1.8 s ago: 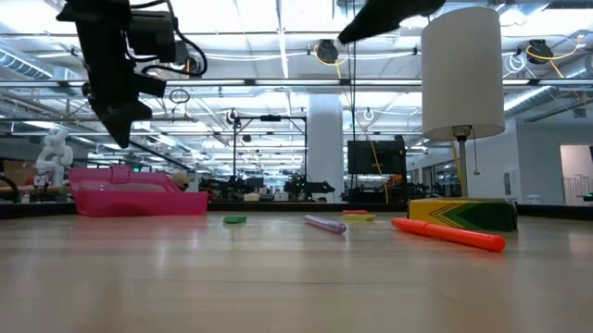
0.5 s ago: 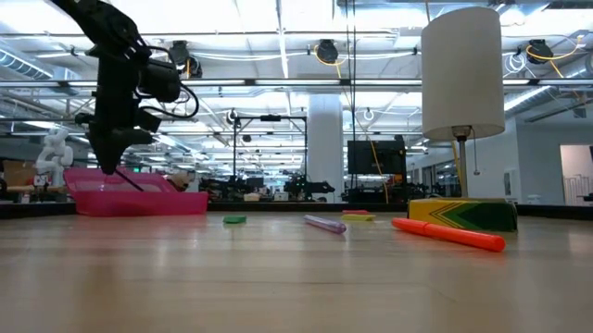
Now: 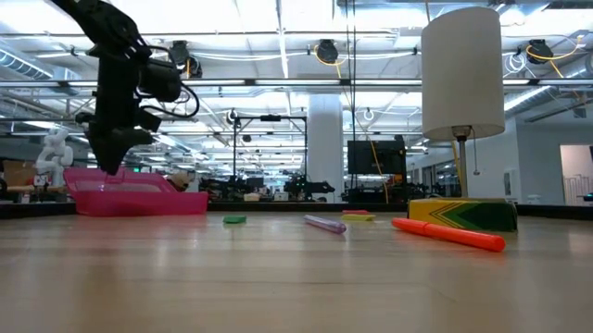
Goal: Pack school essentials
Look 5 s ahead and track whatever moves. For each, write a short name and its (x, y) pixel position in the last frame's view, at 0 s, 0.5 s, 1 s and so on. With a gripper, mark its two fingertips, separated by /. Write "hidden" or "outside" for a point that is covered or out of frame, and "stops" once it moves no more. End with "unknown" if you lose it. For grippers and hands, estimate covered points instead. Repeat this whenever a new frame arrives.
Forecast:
light purple pen: (325, 224) (325, 224) (325, 224) (325, 224) (325, 224) (317, 224) (306, 225) (304, 208) (316, 165) (328, 123) (329, 114)
robot's left gripper: (106, 170)/(112, 175) (158, 141)/(162, 143) (204, 115)/(207, 114) (204, 116)/(207, 114) (206, 115)/(209, 113) (208, 113)/(211, 111) (208, 113)/(210, 110) (213, 98)/(213, 94) (223, 83)/(217, 74) (260, 80)/(252, 77) (293, 94)/(286, 101)
robot's right gripper: outside outside/(379, 7) (340, 73)/(339, 83) (317, 136)/(328, 144) (326, 172)/(342, 172) (330, 222)/(344, 215) (340, 230)/(342, 228) (343, 221)/(343, 219) (340, 163)/(340, 163) (357, 119)/(356, 120) (359, 115)/(359, 117)

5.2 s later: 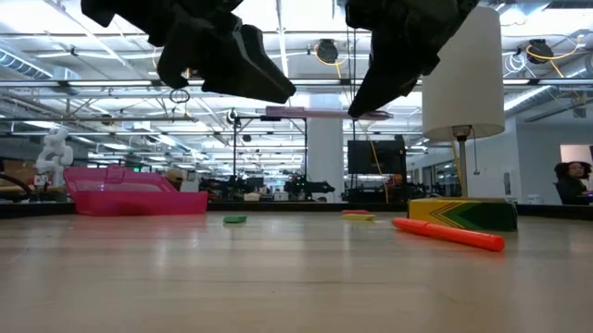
light purple pen: (328, 114) (323, 105) (323, 105) (323, 105) (322, 107) (306, 124) (267, 137) (217, 127) (183, 140) (164, 169) (157, 181)
robot's left gripper: (294, 90)/(286, 98) (292, 94)/(285, 102) (286, 102)/(283, 107) (286, 103)/(284, 106) (286, 103)/(284, 106) (278, 113)/(276, 117) (239, 121)/(238, 123) (192, 97)/(193, 98) (157, 122)/(158, 123) (147, 148)/(149, 149) (145, 161)/(147, 162)
robot's right gripper: (355, 113)/(356, 114) (346, 104)/(346, 106) (346, 104)/(346, 106) (346, 104)/(346, 106) (346, 100)/(348, 106) (360, 56)/(359, 74) (403, 2)/(397, 24) outside/(401, 18) stops

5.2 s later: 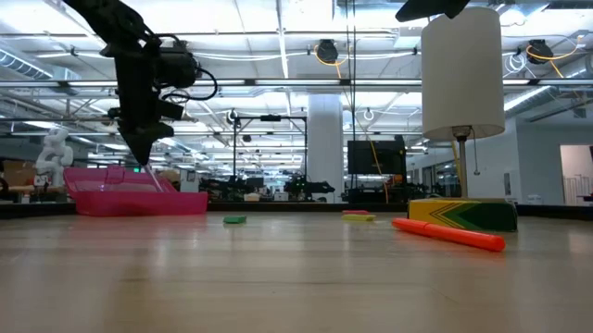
orange highlighter: (448, 234) (448, 234) (448, 234) (448, 234) (448, 234) (448, 234) (447, 234) (442, 233) (434, 219) (398, 171) (354, 116)
robot's left gripper: (143, 163)/(145, 164) (141, 163)/(143, 166) (142, 164)/(145, 166) (186, 129)/(189, 128) (202, 111)/(204, 110) (204, 107)/(207, 106) (213, 100)/(215, 99) (213, 100)/(215, 99) (218, 92)/(219, 90) (232, 81)/(231, 77) (278, 68)/(273, 63)
robot's right gripper: outside/(400, 17) outside/(400, 17) outside/(400, 17) (428, 33)/(415, 55) (426, 97)/(412, 114) (463, 163)/(451, 172) (453, 224)/(450, 218) (461, 238)/(458, 232) (459, 225)/(457, 223) (405, 149)/(404, 150) (366, 110)/(366, 112)

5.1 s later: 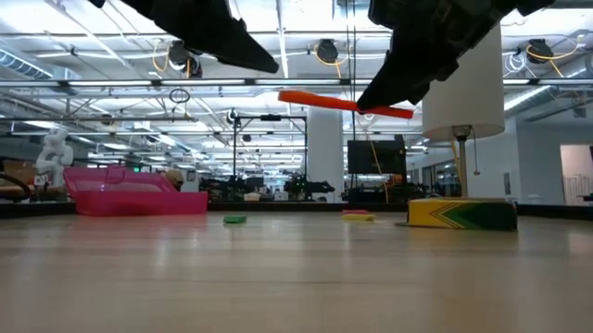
orange highlighter: (345, 105) (337, 86) (331, 73) (330, 67) (329, 65) (329, 65) (329, 65) (329, 65) (327, 70) (319, 76) (256, 84)
robot's left gripper: (278, 69)/(271, 64) (296, 60)/(293, 70) (297, 62)/(292, 75) (297, 65)/(294, 71) (298, 62)/(295, 68) (301, 56)/(298, 61) (298, 65)/(297, 66) (300, 61)/(298, 63) (297, 67)/(296, 69) (292, 74)/(291, 76) (240, 80)/(241, 81)
robot's right gripper: (362, 104)/(362, 106) (347, 78)/(346, 82) (346, 74)/(345, 78) (343, 67)/(342, 71) (343, 67)/(342, 71) (343, 67)/(343, 71) (343, 67)/(343, 71) (342, 67)/(341, 75) (353, 47)/(352, 68) outside/(391, 24) outside/(397, 23)

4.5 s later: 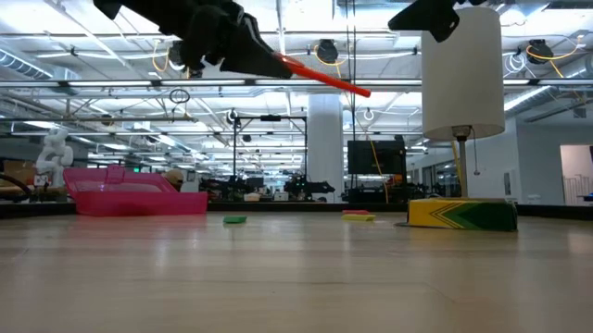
orange highlighter: (319, 76) (256, 84) (191, 121) (178, 142) (164, 162) (151, 183) (147, 186) hidden hidden hidden hidden
robot's left gripper: (292, 74)/(291, 76) (240, 80)/(241, 81) (176, 111)/(177, 112) (150, 126)/(151, 127) (137, 150)/(139, 151) (139, 167)/(141, 168) (136, 171)/(138, 173) (122, 168)/(129, 175) (147, 138)/(156, 140) (171, 113)/(178, 111) (190, 102)/(197, 99)
robot's right gripper: outside/(391, 24) outside/(397, 23) outside/(398, 24) outside/(397, 24) outside/(397, 24) outside/(396, 22) outside/(396, 22) outside/(396, 22) (405, 33)/(398, 53) (400, 67)/(398, 83) (388, 105)/(388, 114)

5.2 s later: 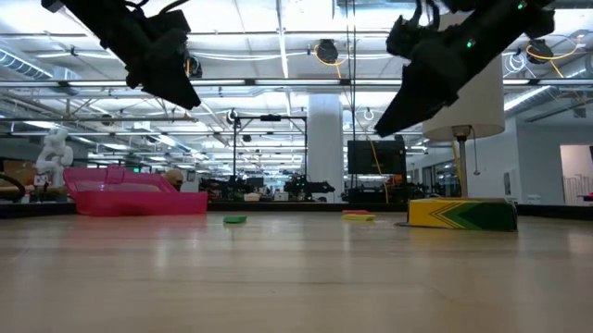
yellow eraser: (358, 217) (358, 217) (358, 217) (357, 216) (356, 214) (356, 215) (356, 216) (352, 210) (332, 177) (317, 151) (315, 142)
robot's left gripper: (194, 107)/(201, 104) (199, 105)/(206, 103) (206, 98)/(212, 96) (208, 96)/(214, 94) (209, 95)/(215, 92) (209, 94)/(215, 93) (210, 94)/(216, 92) (210, 94)/(216, 92) (250, 126)/(251, 125) (298, 142)/(293, 142) (303, 138)/(301, 138)
robot's right gripper: (379, 126)/(383, 131) (356, 174)/(362, 169) (356, 204)/(366, 197) (361, 209)/(368, 205) (361, 210)/(368, 209) (363, 212)/(368, 211) (364, 211)/(366, 210) (359, 206)/(361, 205) (335, 172)/(335, 172) (323, 146)/(323, 146) (318, 134)/(318, 135)

